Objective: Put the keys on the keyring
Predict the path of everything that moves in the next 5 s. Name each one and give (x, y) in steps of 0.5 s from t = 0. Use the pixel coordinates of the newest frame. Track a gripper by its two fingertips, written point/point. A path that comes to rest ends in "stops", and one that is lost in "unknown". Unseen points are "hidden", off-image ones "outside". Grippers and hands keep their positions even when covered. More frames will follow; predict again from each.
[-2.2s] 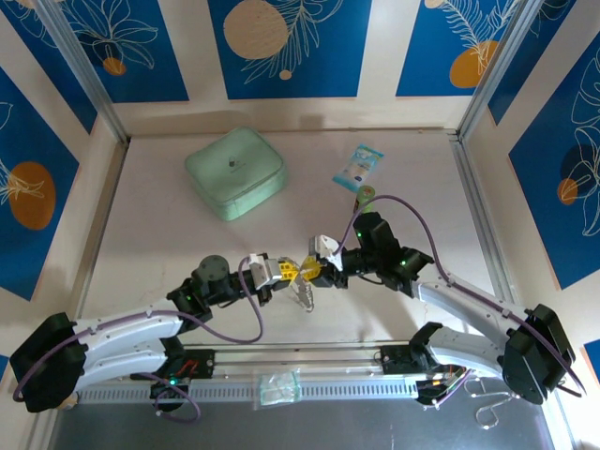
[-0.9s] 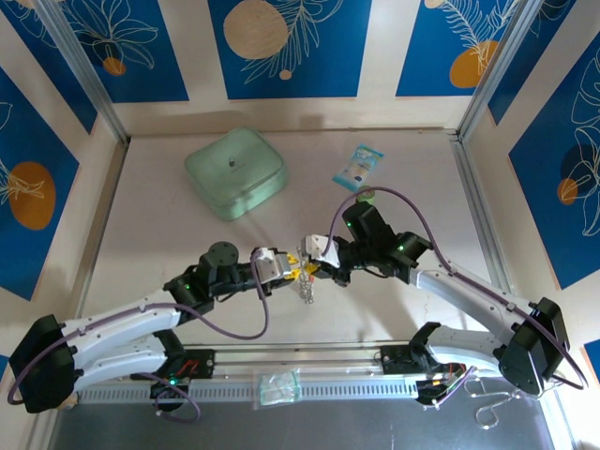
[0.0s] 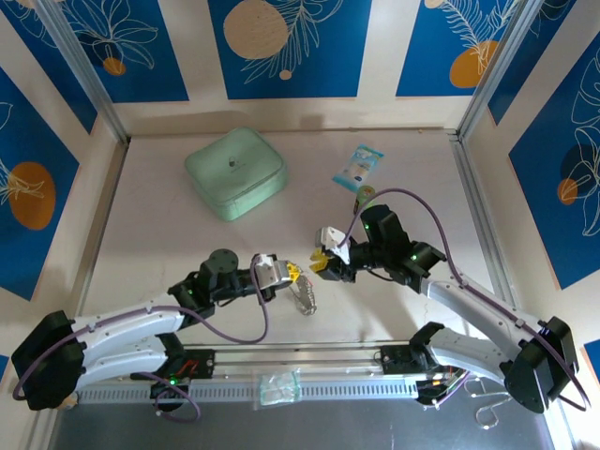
robot's right gripper: (311, 267)/(312, 259) (305, 269)/(305, 261) (303, 268)/(303, 268) (307, 267)/(307, 267) (306, 269)/(306, 269) (308, 271)/(308, 271) (307, 272)/(307, 271) (314, 267)/(316, 255) (318, 277)/(323, 267) (314, 272)/(317, 263) (313, 268)/(314, 263)

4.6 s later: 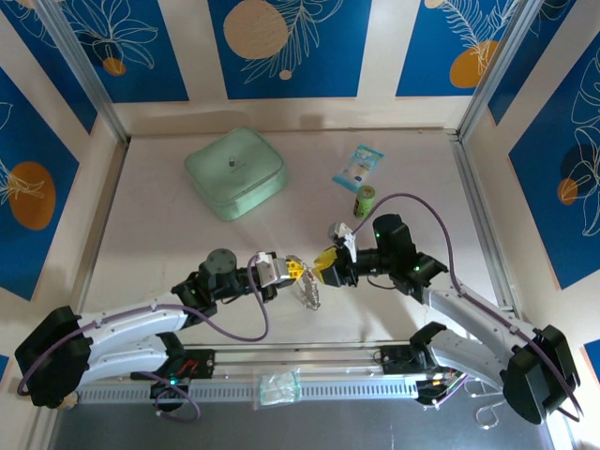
robot's right gripper: (314, 270)/(316, 262) (312, 269)/(313, 264) (312, 270)/(312, 267) (312, 269)/(312, 269) (312, 270)/(312, 269) (312, 270)/(312, 270) (311, 270)/(312, 267) (313, 270)/(316, 260) (314, 275)/(317, 263) (300, 283)/(302, 269) (299, 280)/(302, 267)

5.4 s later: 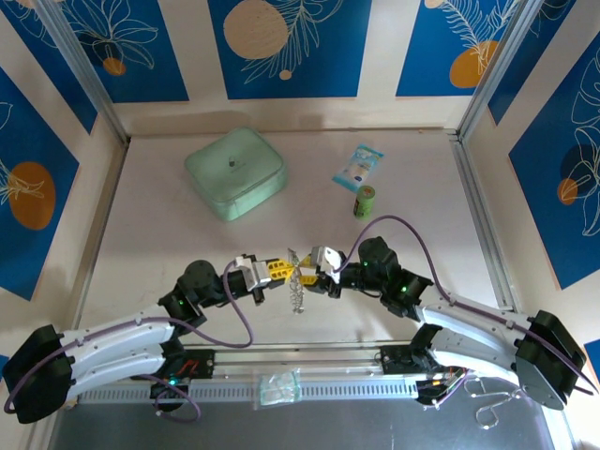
oval metal keyring plate with small rings: (295, 281) (293, 281) (293, 281) (297, 282) (296, 283) (298, 281) (275, 282) (257, 284) (259, 285) (272, 283) (286, 280)
red-headed key: (299, 276) (302, 272) (305, 272) (306, 269) (306, 268) (310, 267) (284, 266) (268, 267) (283, 268) (304, 271) (324, 274)
green-headed key: hidden hidden hidden hidden hidden (283, 268) (259, 273) (245, 275) (259, 268) (278, 261) (296, 254)
robot's left gripper: (293, 267)/(293, 267) (292, 267)/(292, 267) (292, 267)/(292, 267) (293, 268)/(293, 268) (292, 270)/(292, 270) (290, 264)/(293, 273) (236, 222)/(260, 237) (164, 226)/(194, 222) (162, 233)/(192, 228) (170, 233)/(200, 229) (176, 231)/(205, 229)
robot's right gripper: (299, 276)/(301, 264) (299, 271)/(300, 268) (304, 271)/(304, 271) (305, 266)/(305, 265) (305, 265)/(305, 265) (310, 263)/(310, 263) (300, 257)/(300, 257) (243, 264)/(243, 264) (280, 261)/(280, 261) (313, 267)/(313, 267) (340, 274)/(340, 268)

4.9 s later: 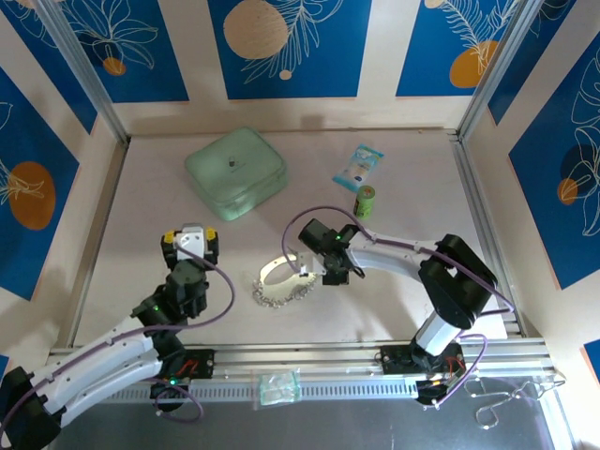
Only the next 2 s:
robot's left gripper: (175, 231)/(204, 229) (165, 229)/(203, 225) (155, 227)/(191, 223) (175, 224)/(208, 225) (175, 216)/(208, 216)
robot's right gripper: (335, 272)/(335, 269) (347, 260)/(350, 250) (376, 225)/(388, 222) (384, 216)/(397, 214) (387, 206)/(400, 205)

